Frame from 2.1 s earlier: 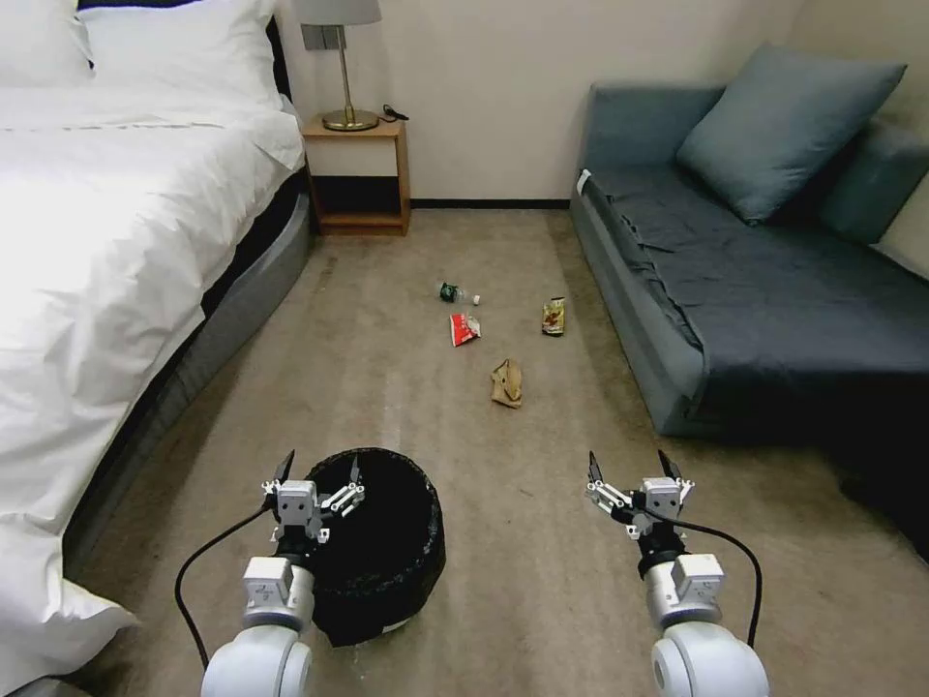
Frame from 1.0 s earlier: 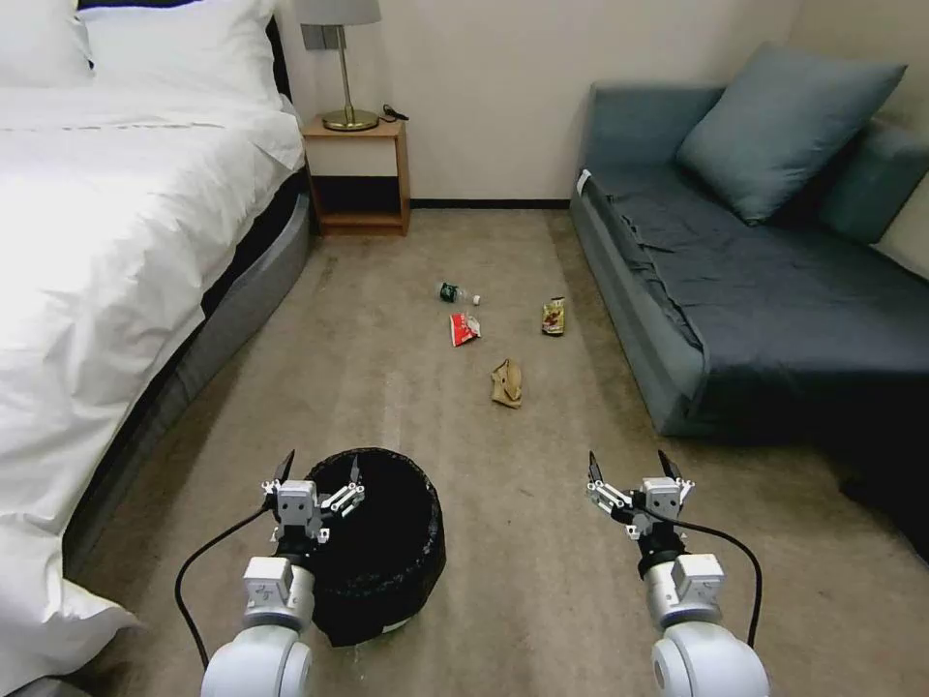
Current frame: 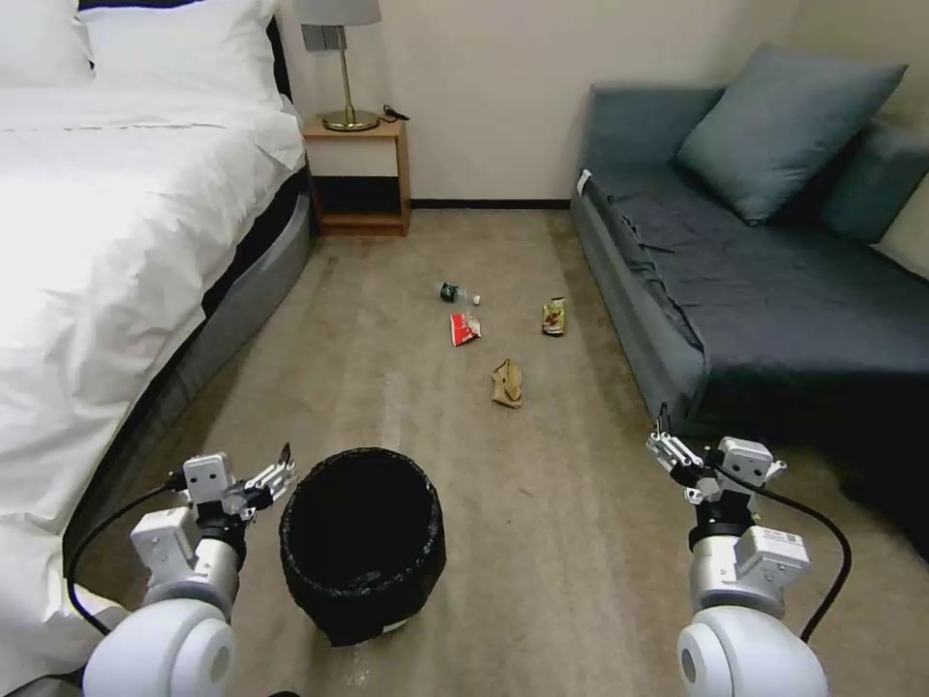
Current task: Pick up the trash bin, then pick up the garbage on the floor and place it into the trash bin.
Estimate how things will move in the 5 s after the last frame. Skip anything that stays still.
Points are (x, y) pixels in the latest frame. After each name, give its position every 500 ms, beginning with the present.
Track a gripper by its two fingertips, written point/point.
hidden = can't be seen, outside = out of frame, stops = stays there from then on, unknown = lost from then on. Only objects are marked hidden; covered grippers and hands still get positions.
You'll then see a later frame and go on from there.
black trash bin: (361, 546) (361, 546) (361, 546) (358, 542) (339, 525) (320, 507) (308, 497) stops
crumpled brown paper bag: (507, 383) (507, 383) (507, 383) (507, 383) (507, 383) (507, 383) (507, 383) (508, 395) (511, 425) (514, 455) (519, 506)
red and white snack bag: (464, 330) (464, 330) (464, 330) (464, 330) (464, 330) (464, 330) (464, 330) (464, 338) (464, 359) (464, 380) (464, 417)
gold foil wrapper: (553, 317) (553, 317) (553, 317) (553, 317) (553, 317) (553, 317) (553, 317) (555, 324) (561, 344) (566, 363) (574, 396)
plastic bottle with green label: (459, 295) (459, 295) (459, 295) (459, 295) (459, 295) (459, 295) (459, 295) (458, 302) (458, 319) (457, 335) (456, 364)
robot's left gripper: (214, 469)/(287, 454) (248, 505)/(311, 493) (261, 528)/(321, 516) (280, 536)/(323, 525) (303, 535)/(313, 533) (276, 508)/(277, 508) (229, 473)/(231, 473) stops
robot's right gripper: (750, 427)/(666, 410) (755, 424)/(670, 405) (751, 422)/(668, 403) (750, 419)/(667, 400) (753, 417)/(671, 397) (757, 419)/(675, 398) (714, 431)/(637, 414) (680, 428)/(604, 419) (668, 428)/(593, 421) (659, 428)/(585, 423) (652, 429)/(579, 425)

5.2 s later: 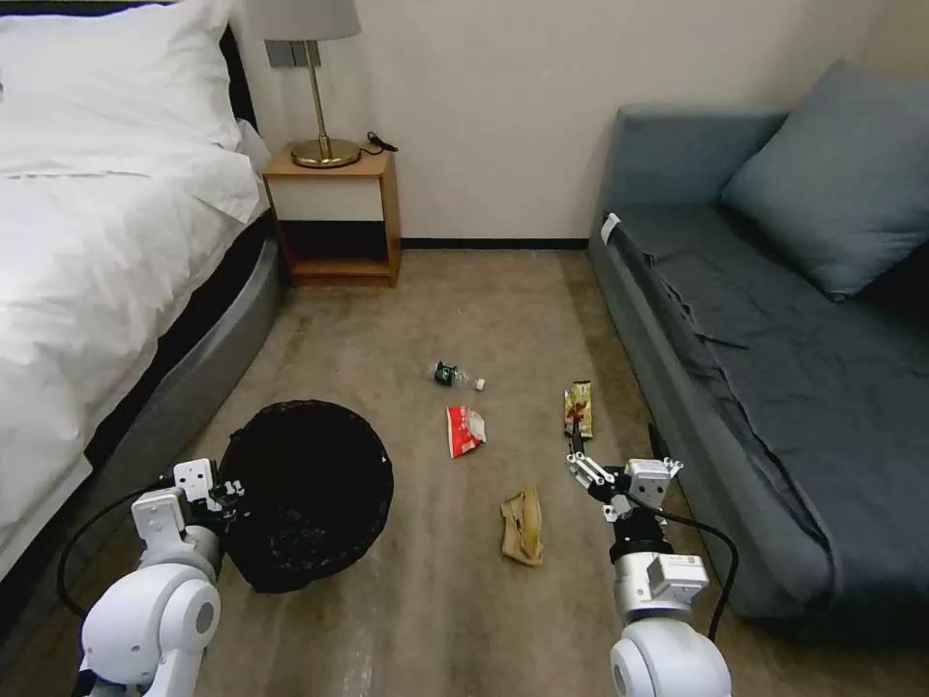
black trash bin: (305, 495) (303, 498) (301, 501) (300, 503) (300, 504) (299, 505) (308, 508) (320, 512) stops
crumpled brown paper bag: (521, 527) (521, 529) (521, 530) (520, 529) (519, 523) (517, 517) (450, 487) (353, 461) (321, 507) (323, 533) (319, 527)
robot's left gripper: (232, 476)/(233, 475) (236, 474)/(238, 474) (232, 483)/(233, 483) (225, 486)/(227, 485) (220, 486)/(222, 485) (225, 487)/(226, 486) (238, 492)/(240, 492) (252, 493)/(254, 493) (253, 492)/(255, 491) stops
robot's right gripper: (650, 429)/(577, 425) (593, 464)/(532, 461) (545, 530)/(494, 533) (550, 531)/(506, 536) (543, 537)/(526, 540) (533, 533)/(532, 533) (484, 469)/(484, 469) (340, 482)/(340, 482) (344, 500)/(330, 506) (438, 392)/(389, 399) (647, 379)/(571, 377)

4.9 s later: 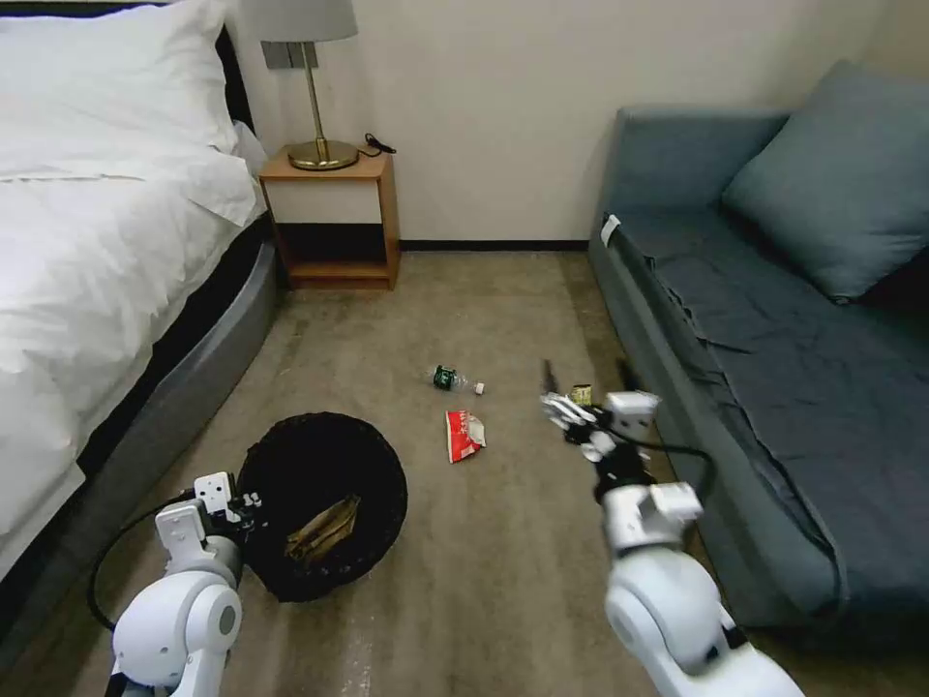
black trash bin: (321, 507) (317, 503) (313, 501) (308, 499) (309, 501) (307, 505) (299, 509) stops
crumpled brown paper bag: (322, 529) (318, 525) (316, 524) (311, 522) (312, 523) (310, 526) (303, 529) (297, 530) stops
red and white snack bag: (464, 436) (464, 456) (464, 480) (464, 511) (465, 531) (466, 540) (466, 540) (466, 540) (466, 540) (473, 537) (466, 495)
gold foil wrapper: (579, 414) (584, 432) (589, 453) (597, 481) (602, 500) (604, 507) stops
plastic bottle with green label: (456, 380) (455, 396) (453, 414) (453, 439) (453, 454) stops
robot's left gripper: (249, 489)/(251, 488) (242, 485)/(244, 485) (241, 485)/(242, 485) (234, 485)/(236, 484) (235, 485)/(237, 484) (234, 490)/(236, 489) (224, 495)/(226, 494) (220, 496)/(222, 495) stops
robot's right gripper: (631, 367)/(557, 368) (633, 408)/(557, 406) (624, 407)/(550, 408) (612, 412)/(541, 414) (594, 416)/(526, 422) (510, 506)/(456, 514) (493, 535)/(444, 548) (503, 536)/(457, 550) (500, 532)/(468, 542) (490, 534)/(481, 537) (476, 493)/(476, 493)

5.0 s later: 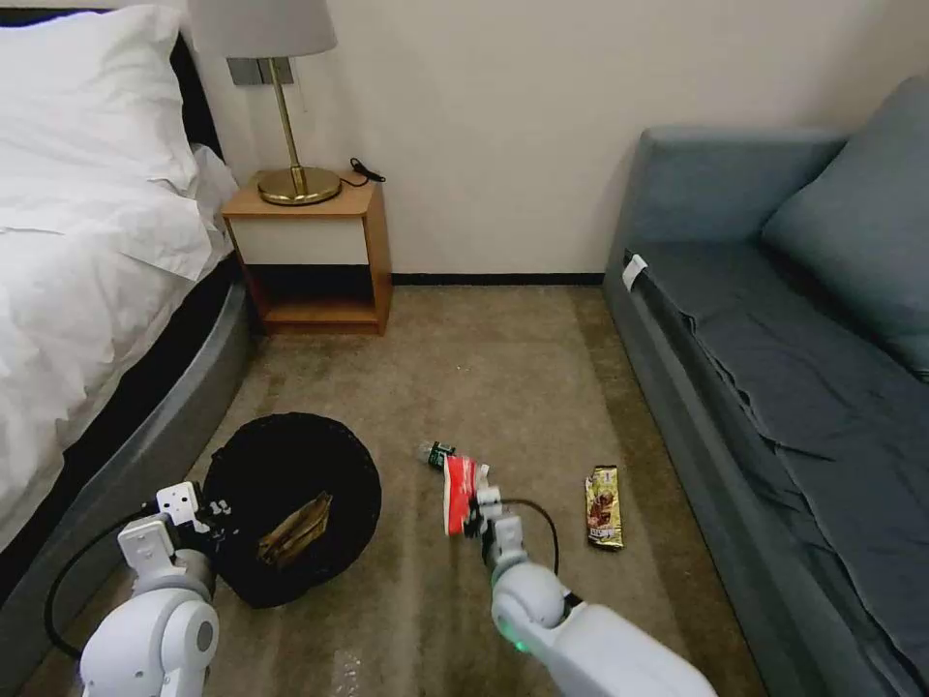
red and white snack bag: (466, 495) (377, 462) (317, 480) (321, 515) (324, 533) (317, 530) (316, 528) (318, 528) (321, 527) stops
robot's right gripper: (476, 493)/(476, 493) (384, 390)/(384, 390) (329, 487)/(329, 487) (344, 493)/(334, 497) (361, 469)/(315, 487) (430, 409)/(369, 428) (537, 434)/(485, 450) (610, 473)/(567, 491) (633, 480)/(589, 496) (631, 511)/(586, 524) (635, 524)/(590, 536)

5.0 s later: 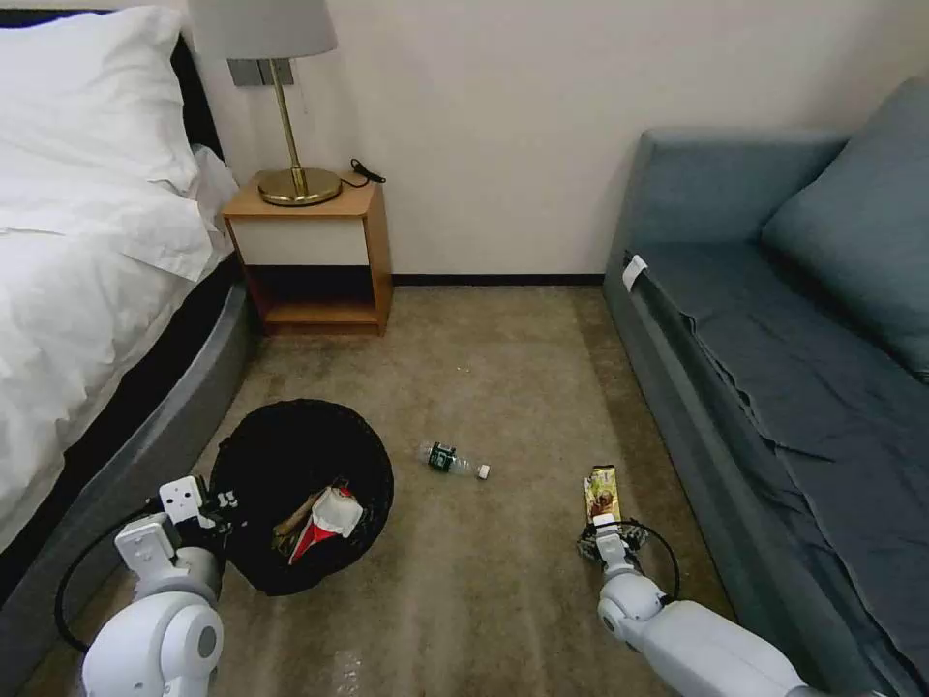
crumpled brown paper bag: (306, 520) (306, 518) (311, 520) (313, 521) (319, 522) (325, 524) (324, 522) (321, 519) (317, 518) (313, 518) (309, 518)
gold foil wrapper: (604, 507) (607, 508) (606, 504) (593, 472) (517, 392) (370, 404) (332, 438) (323, 473) (317, 486) (312, 485) (308, 484)
robot's left gripper: (226, 485)/(227, 485) (225, 483)/(227, 482) (229, 484)/(231, 483) (232, 485)/(233, 485) (239, 486)/(240, 485) (247, 488)/(248, 487) (252, 487)/(253, 486) (245, 484)/(246, 483) (229, 485)/(231, 484) stops
robot's right gripper: (635, 524)/(590, 536) (623, 533)/(596, 541) (619, 540)/(619, 540) (614, 516)/(614, 516) (523, 428)/(523, 428) (363, 442)/(363, 442) (344, 498)/(331, 506) (458, 381)/(410, 395) (614, 387)/(538, 398) (624, 437)/(541, 436) (600, 446)/(518, 448)

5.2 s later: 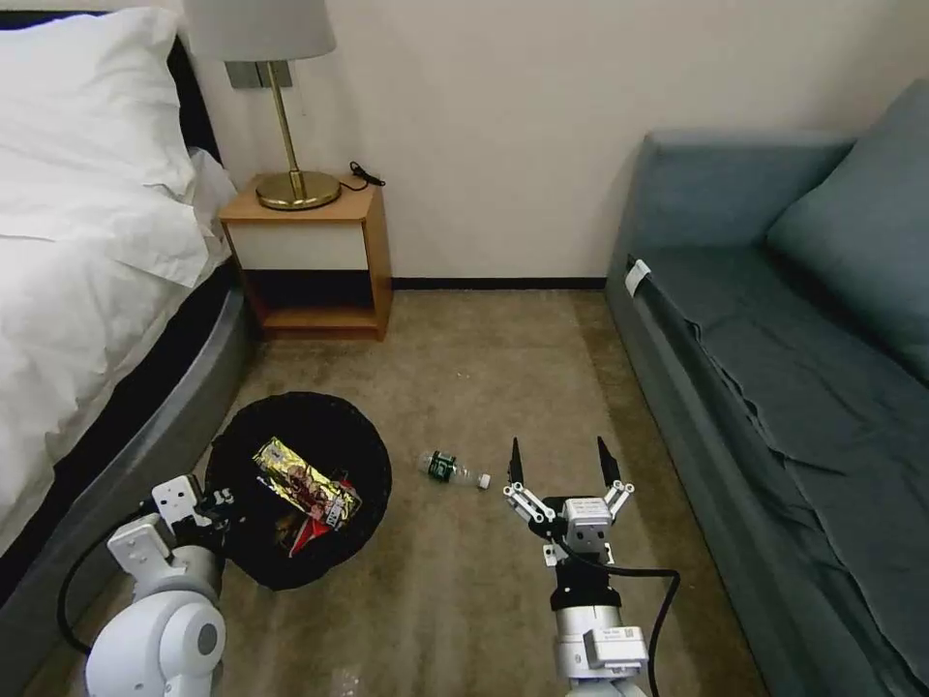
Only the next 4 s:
plastic bottle with green label: (453, 469) (454, 484) (455, 508) (455, 528) stops
robot's left gripper: (222, 483)/(224, 483) (222, 484)/(224, 483) (217, 485)/(219, 484) (208, 478)/(210, 478) stops
robot's right gripper: (600, 443)/(519, 445) (600, 428)/(523, 433) (592, 421)/(517, 428) (568, 420)/(505, 439) (489, 443)/(446, 477) (465, 486)/(442, 534) (453, 508)/(432, 555) (452, 509)/(433, 551) (461, 510)/(448, 539)

